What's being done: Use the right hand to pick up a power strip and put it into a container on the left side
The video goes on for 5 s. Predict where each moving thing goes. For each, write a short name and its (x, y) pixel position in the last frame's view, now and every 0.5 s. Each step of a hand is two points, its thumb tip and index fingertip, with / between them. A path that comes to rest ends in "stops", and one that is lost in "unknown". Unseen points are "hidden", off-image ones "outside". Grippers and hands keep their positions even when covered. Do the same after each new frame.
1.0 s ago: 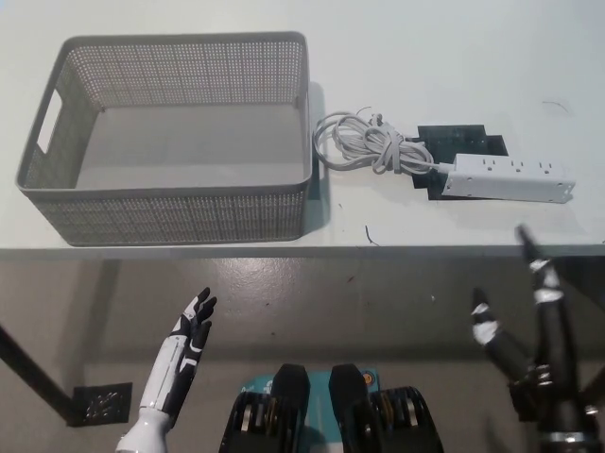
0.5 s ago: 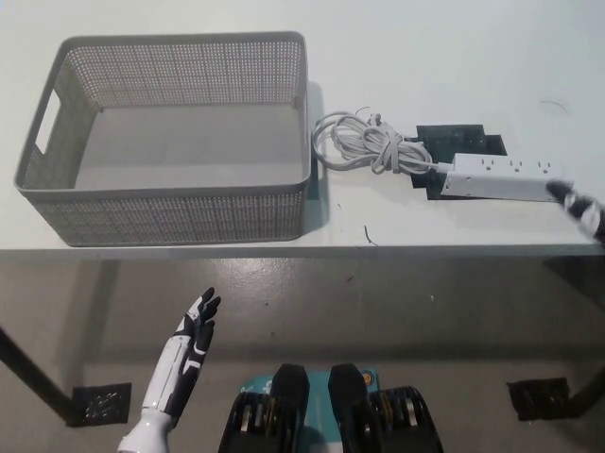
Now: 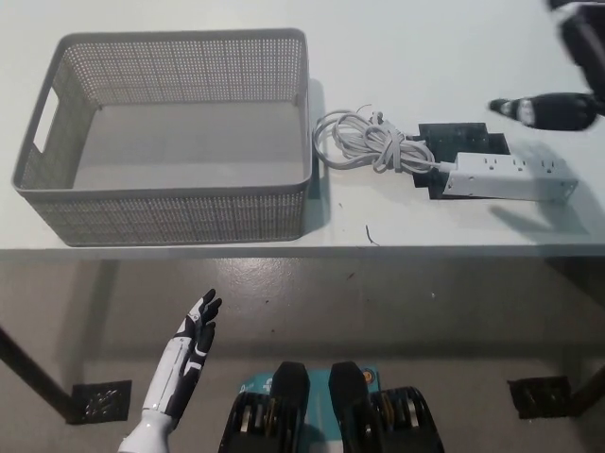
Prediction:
white power strip with coiled cord: (450, 162) (450, 162) (450, 162) (451, 161) (452, 158) (456, 172) (454, 169) (452, 82) (427, 19) (343, 4) (206, 10)
right robot hand: (491, 105)/(529, 0) (441, 151)/(402, 51) (415, 189)/(382, 104) (420, 188)/(396, 115) (429, 182)/(418, 134) (439, 183)/(423, 133) (441, 164)/(419, 115) (448, 62)/(426, 37) outside outside outside

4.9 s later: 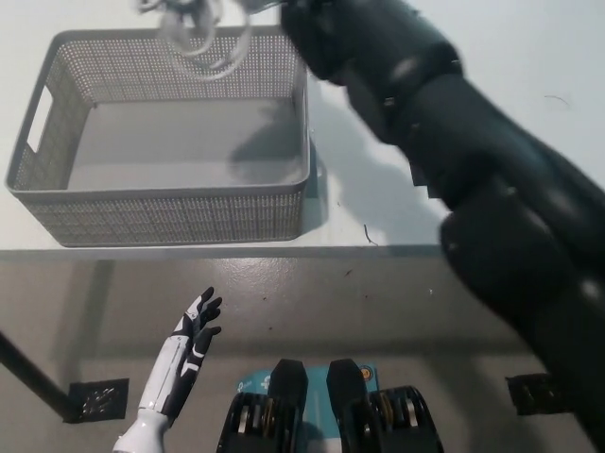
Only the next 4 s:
white power strip with coiled cord: (232, 8) (106, 19) (142, 45) (172, 89) (179, 129) (172, 135) (170, 129) stops
left robot hand: (220, 328)/(221, 298) (223, 330)/(223, 299) (223, 328)/(226, 300) (228, 328)/(233, 301) (229, 327)/(237, 300) (229, 327)/(240, 303) (232, 331)/(242, 306) (232, 337)/(240, 310) (232, 343)/(238, 320)
right robot hand: outside outside outside (170, 72)/(157, 24) (192, 103)/(165, 37) (229, 133)/(199, 68) (232, 85)/(208, 2) outside (393, 213)/(405, 118)

